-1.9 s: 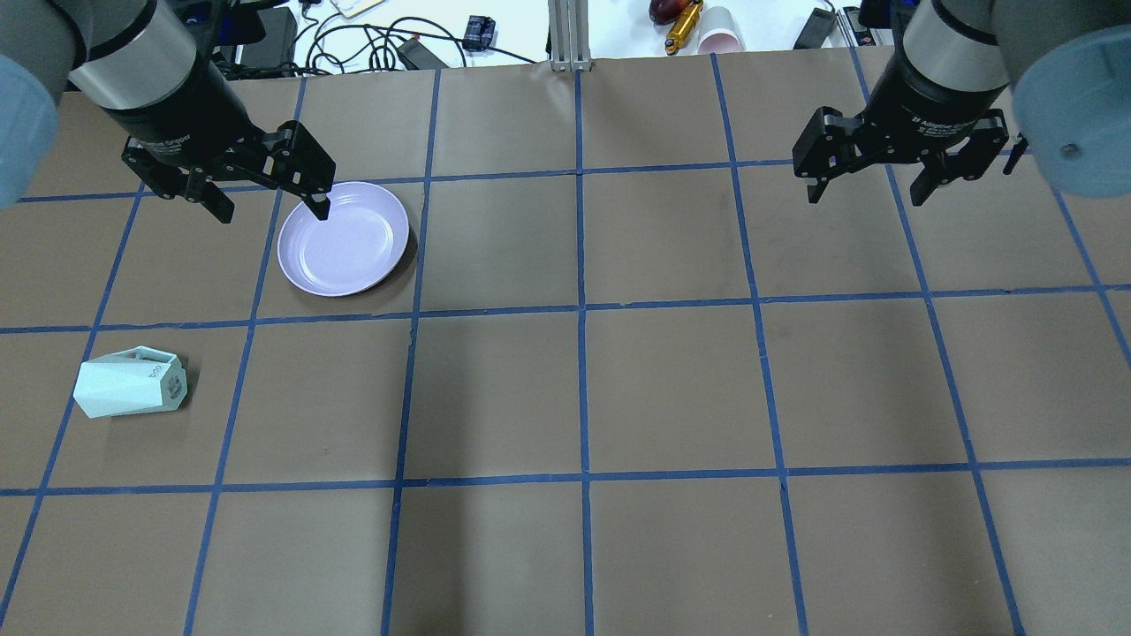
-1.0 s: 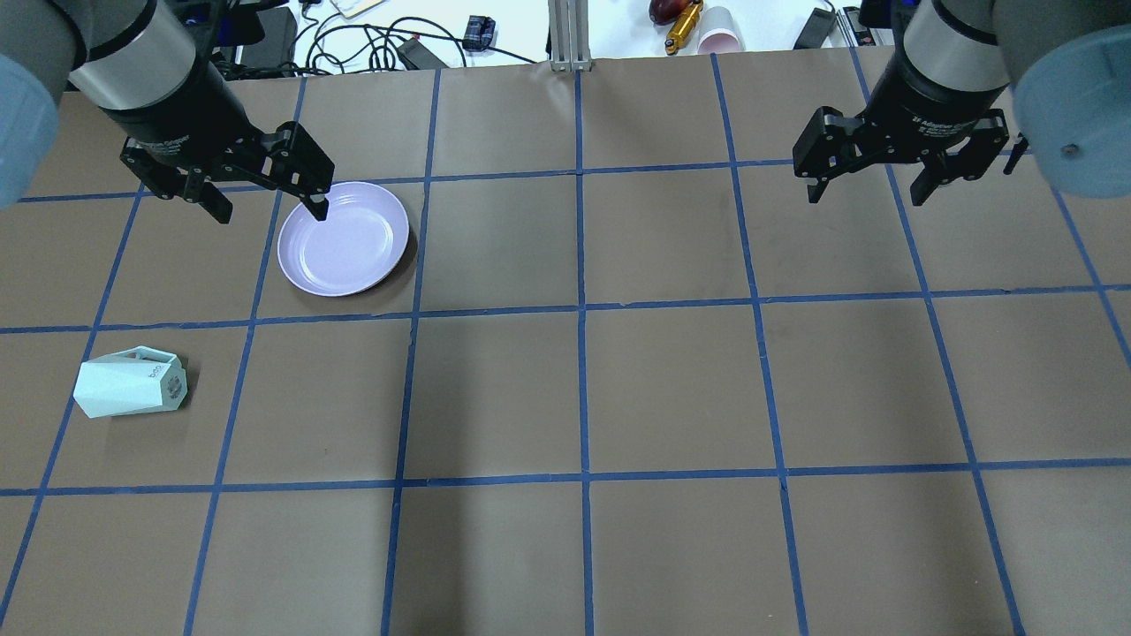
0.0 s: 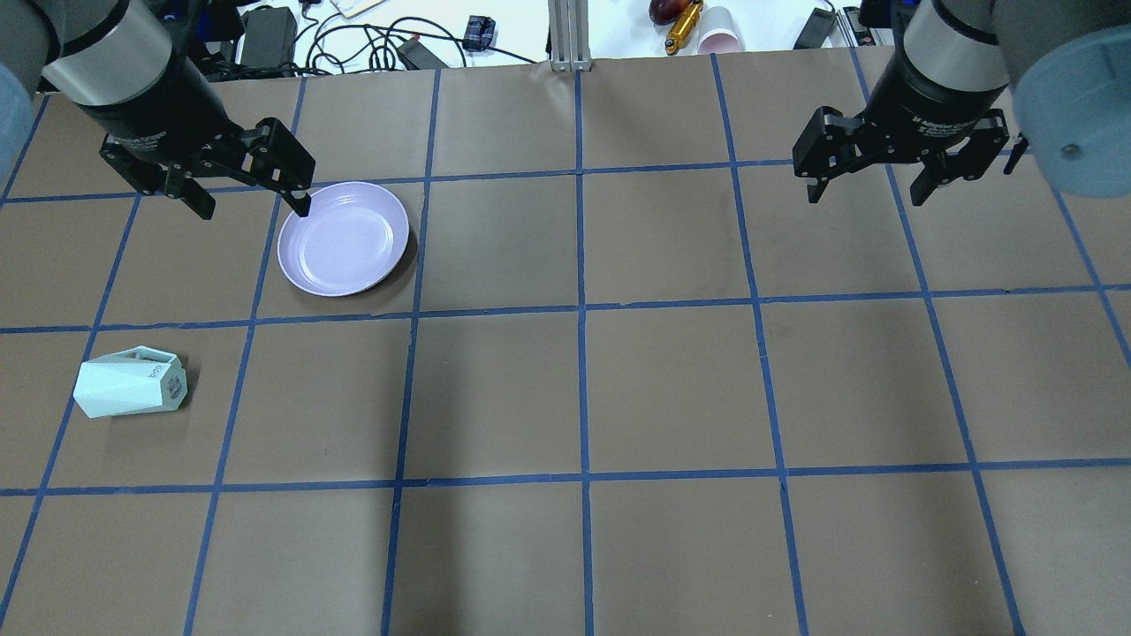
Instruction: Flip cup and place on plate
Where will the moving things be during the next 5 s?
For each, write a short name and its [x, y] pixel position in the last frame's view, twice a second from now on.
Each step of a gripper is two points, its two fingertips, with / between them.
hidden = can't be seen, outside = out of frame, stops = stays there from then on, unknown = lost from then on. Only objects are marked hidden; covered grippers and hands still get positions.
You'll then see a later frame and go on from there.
robot's left gripper: [216, 212]/[304, 210] [157, 207]/[243, 208] [49, 221]/[130, 224] outside/[37, 257] outside/[1, 288] outside outside [3, 369]/[21, 354] [48, 379]/[54, 362] [71, 387]/[71, 372] [90, 389]/[83, 376]

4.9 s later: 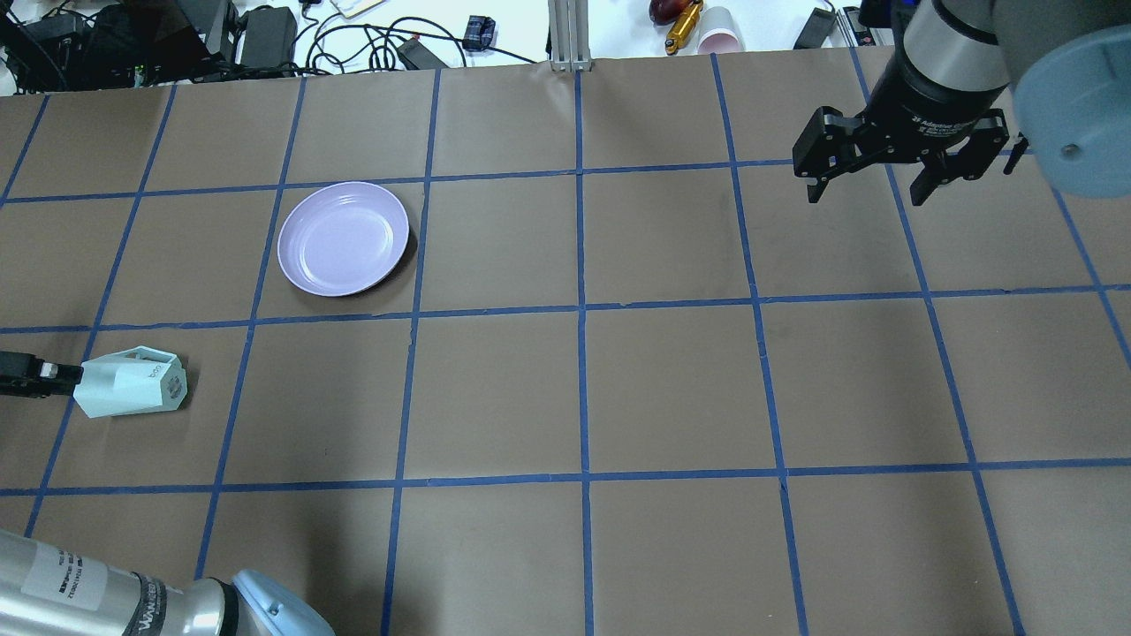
mint green faceted cup: [131, 383] [131, 383] [131, 383] [131, 383] [131, 383] [131, 383] [131, 383] [132, 381] [132, 379] [129, 372] [125, 361]
robot's left gripper: [86, 388]/[81, 376] [95, 389]/[87, 378] [105, 388]/[95, 380] [111, 385]/[101, 378] [119, 384]/[108, 377] [126, 383]/[113, 375] [124, 378]/[110, 371] [127, 376]/[123, 374] [127, 374]/[125, 373] [126, 367]/[124, 366] [123, 355]/[121, 354]

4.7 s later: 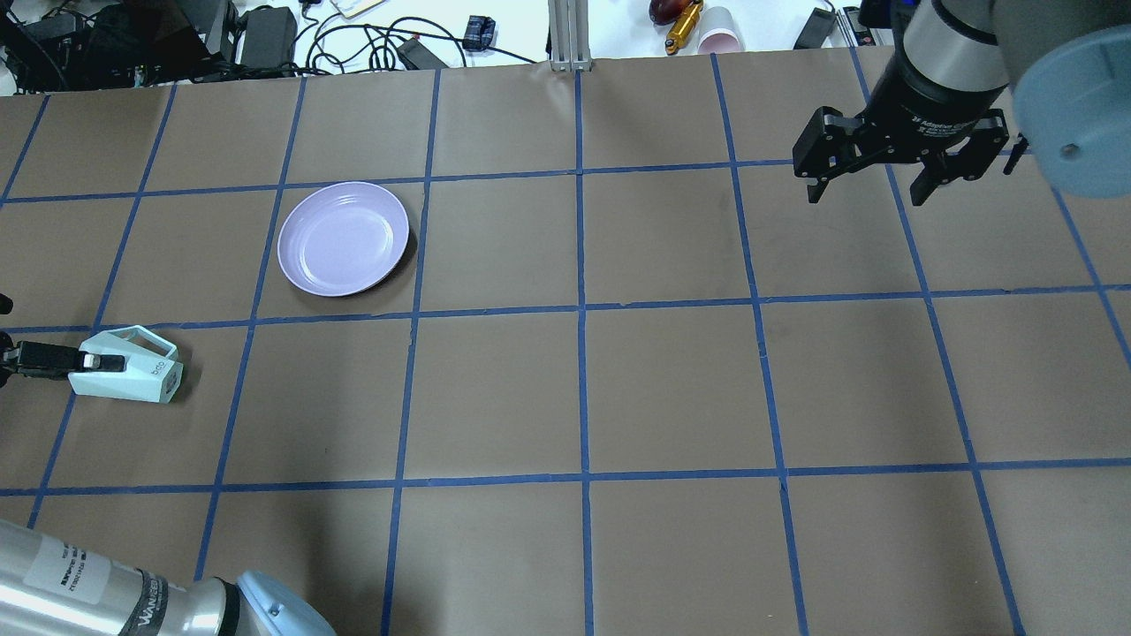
mint green faceted cup: [127, 367] [123, 355] [115, 341] [127, 306] [167, 266] [213, 232] [259, 210] [274, 197] [298, 203] [322, 219] [331, 225]
robot's left gripper: [124, 361]/[123, 360] [121, 353]/[119, 351] [116, 336]/[114, 334] [130, 299]/[129, 297] [172, 257]/[173, 254] [232, 219]/[235, 216] [281, 202]/[285, 201] [298, 195]/[304, 196] [320, 203]/[326, 206] [345, 230]/[351, 233] [352, 233]/[358, 236]

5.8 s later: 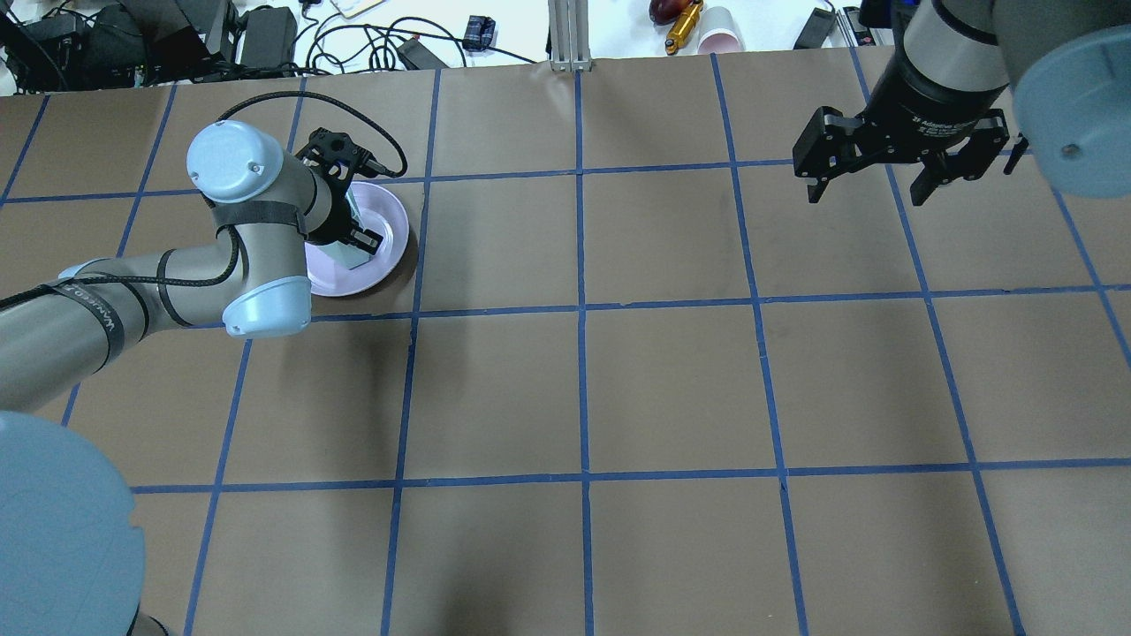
robot's left gripper: [358, 238]/[364, 241] [358, 241]/[364, 244] [344, 236]/[378, 253] [334, 234]/[385, 259] [332, 231]/[385, 256] [325, 221]/[379, 245] [309, 192]/[365, 215] [290, 169]/[351, 191] [271, 157]/[338, 172] [246, 148]/[321, 154] [247, 164]/[332, 162]

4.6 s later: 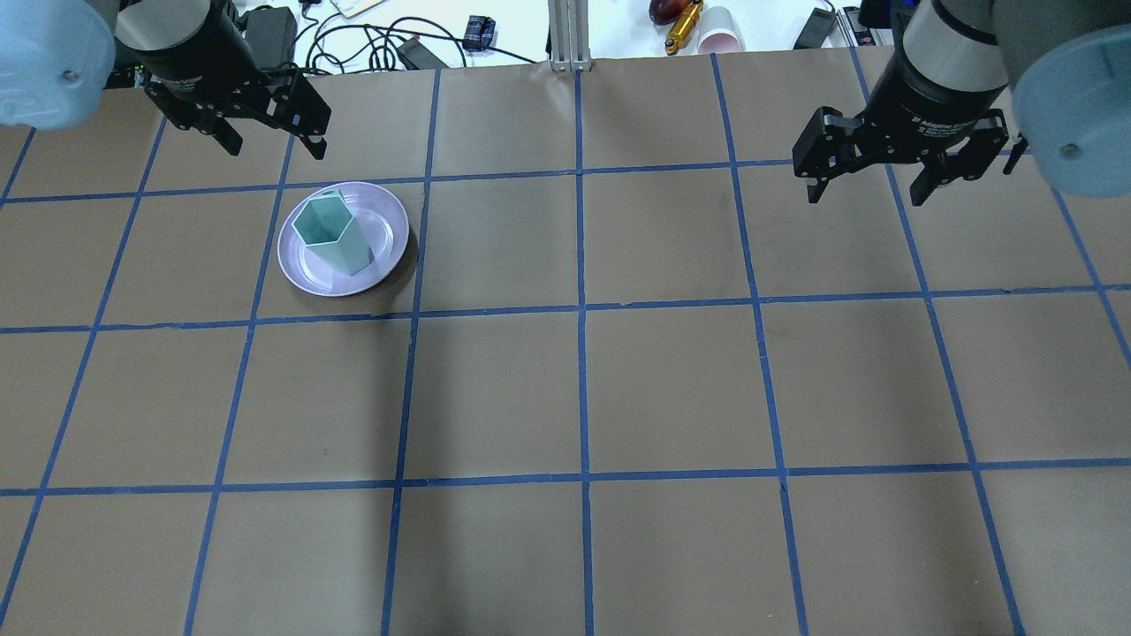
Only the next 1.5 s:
robot's left gripper: [243, 150]/[320, 153] [260, 168]/[346, 166] [286, 192]/[374, 189] [278, 201]/[367, 196]

